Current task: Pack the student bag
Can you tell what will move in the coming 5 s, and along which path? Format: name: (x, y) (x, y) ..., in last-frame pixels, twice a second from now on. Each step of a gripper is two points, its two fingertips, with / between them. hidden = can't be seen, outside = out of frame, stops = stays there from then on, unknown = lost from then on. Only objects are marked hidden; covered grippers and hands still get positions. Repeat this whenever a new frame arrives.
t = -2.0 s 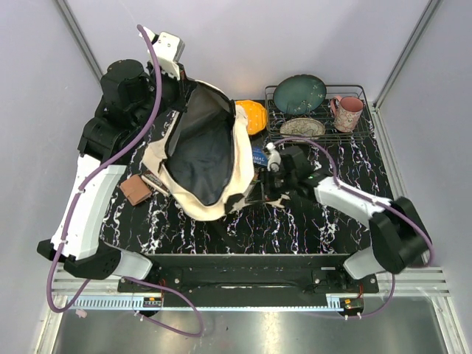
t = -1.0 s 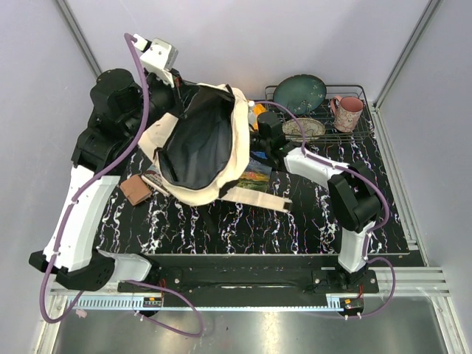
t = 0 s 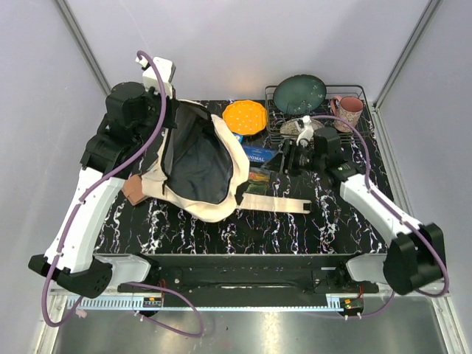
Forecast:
cream backpack with grey lining: (198, 164) (198, 159) (194, 144) (185, 152) (199, 184) (195, 195) stops
robot's left gripper: (177, 100)/(177, 100) (177, 92)/(177, 92) (184, 92)/(184, 92) (183, 89)/(183, 89) (195, 136)/(195, 136) (186, 156)/(186, 156) (192, 167)/(193, 168) stops
robot's right gripper: (263, 167)/(270, 169) (258, 208)/(263, 207) (222, 170)/(227, 170) (206, 172)/(211, 172) (237, 201)/(250, 202) (272, 182)/(286, 188) (261, 179)/(268, 184) (263, 183)/(269, 188) (262, 185)/(267, 189) (261, 184)/(264, 187) (260, 184)/(262, 185)

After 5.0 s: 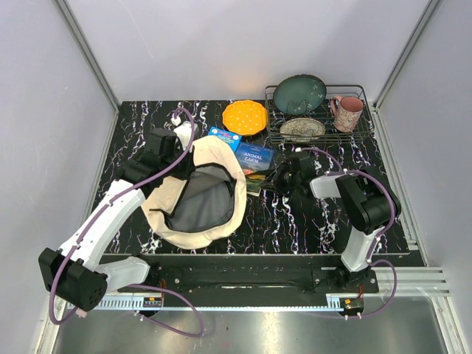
Animal Farm book: (249, 169) (247, 167) (246, 167) (251, 171) (280, 188) (296, 198) (298, 200) (299, 200) (298, 199) (298, 196) (297, 194)
robot's left gripper: (194, 168)/(194, 168) (195, 169)/(195, 169) (196, 170)/(197, 170) (191, 167)/(199, 170) (187, 158)/(211, 165) (252, 166)/(272, 174) (272, 179)/(290, 184) (275, 190)/(293, 193) (279, 196)/(295, 197) (278, 196)/(293, 196) (276, 193)/(291, 194)
robot's right gripper: (260, 184)/(262, 186) (256, 179)/(259, 182) (256, 181)/(257, 182) (264, 185)/(264, 185) (294, 204)/(294, 204) (313, 214)/(313, 214) (310, 207)/(326, 222) (311, 199)/(324, 214) (306, 193)/(319, 208) (311, 191)/(317, 198) (310, 192)/(312, 195)

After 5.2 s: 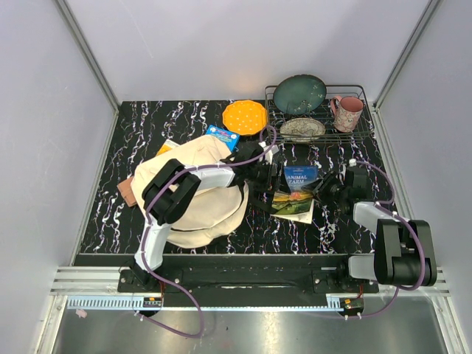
Animal Farm book: (296, 192) (303, 196) (294, 176) (282, 178) (272, 180) (245, 171) (230, 169) (228, 169) (225, 166) (222, 163) (236, 163)
robot's left gripper: (276, 193)/(291, 194) (278, 196)/(294, 198) (254, 156)/(270, 157) (260, 157)/(274, 158) (268, 154)/(269, 154) (234, 148)/(235, 148) (218, 143)/(219, 142) (216, 145)/(217, 144) (211, 146)/(212, 145) (208, 144)/(209, 143) (201, 158)/(219, 151)
robot's right gripper: (302, 188)/(306, 192) (304, 195)/(304, 195) (297, 178)/(297, 178) (285, 178)/(285, 178) (276, 182)/(276, 182) (276, 180)/(282, 189) (249, 188)/(254, 197) (237, 181)/(239, 190) (233, 181)/(234, 191) (235, 183)/(235, 183) (247, 175)/(247, 175)

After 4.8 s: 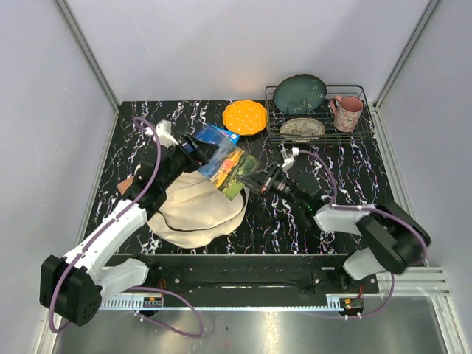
cream backpack with grey lining: (193, 193) (193, 193) (193, 193) (193, 193) (193, 193) (193, 192) (200, 189) (205, 191) (208, 193) (210, 192) (212, 190)
Animal Farm book: (223, 161) (260, 165) (301, 154) (303, 159) (301, 163) (296, 166) (293, 172) (289, 172) (283, 171) (261, 179) (240, 186)
robot's left gripper: (204, 153)/(217, 146) (197, 161)/(219, 161) (224, 193)/(242, 208) (219, 204)/(236, 221) (220, 211)/(226, 216) (220, 207)/(220, 207) (229, 195)/(229, 195) (240, 194)/(240, 194) (215, 161)/(215, 162) (213, 144)/(213, 144) (218, 147)/(218, 147)
robot's right gripper: (238, 178)/(238, 178) (270, 180)/(270, 180) (309, 173)/(309, 173) (312, 178)/(312, 178) (311, 179)/(311, 179) (305, 183)/(305, 183) (301, 188)/(301, 188) (311, 182)/(311, 182) (298, 183)/(298, 183) (276, 191)/(276, 191) (260, 193)/(260, 193)

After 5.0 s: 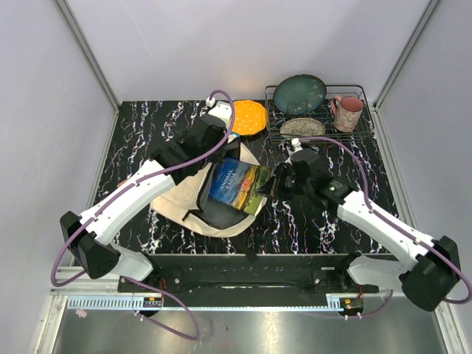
cream backpack with grey lining: (212, 190) (214, 188) (215, 189) (213, 188) (216, 189) (217, 189) (226, 191) (252, 195) (260, 198) stops
Animal Farm book: (240, 186) (224, 184) (211, 180) (204, 179) (213, 181) (216, 181) (227, 184) (256, 191) hidden hidden hidden
robot's left gripper: (218, 147)/(218, 147) (224, 145)/(224, 145) (229, 148)/(229, 148) (230, 148)/(230, 148) (228, 149)/(228, 149) (227, 150)/(227, 150) (244, 155)/(244, 155) (276, 143)/(276, 143) (247, 148)/(266, 157) (191, 118)/(217, 119) (200, 127)/(219, 127)
robot's right gripper: (258, 192)/(258, 192) (240, 192)/(240, 192) (228, 180)/(228, 180) (219, 177)/(223, 179) (224, 169)/(242, 174) (260, 169)/(276, 174) (274, 186)/(274, 186) (307, 194)/(307, 194) (301, 193)/(316, 203) (292, 157)/(308, 166) (258, 164)/(272, 171)

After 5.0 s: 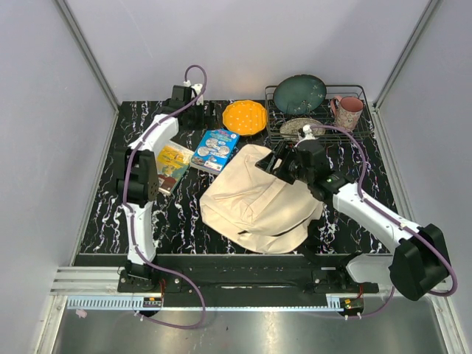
cream backpack with grey lining: (261, 201) (261, 201) (261, 201) (261, 201) (263, 202) (265, 204) (267, 205) stops
bright blue paperback book: (215, 150) (215, 150) (215, 150) (215, 150) (216, 150) (218, 151) (219, 147) (220, 135) (218, 121) (223, 140) (232, 160)
robot's left gripper: (200, 127)/(219, 127) (196, 133)/(215, 131) (202, 142)/(218, 139) (205, 143)/(219, 140) (206, 144)/(218, 142) (207, 144)/(215, 141) (215, 143)/(217, 142) (213, 126)/(215, 126) (207, 118)/(209, 117) (214, 131)/(215, 130) (229, 155)/(231, 155)
robot's right gripper: (258, 164)/(271, 171) (246, 160)/(260, 167) (234, 143)/(247, 150) (226, 137)/(238, 144) (226, 143)/(238, 151) (228, 144)/(238, 151) (228, 144)/(238, 151) (235, 138)/(249, 148) (240, 140)/(249, 149) (238, 156)/(246, 163) (238, 162)/(243, 168)

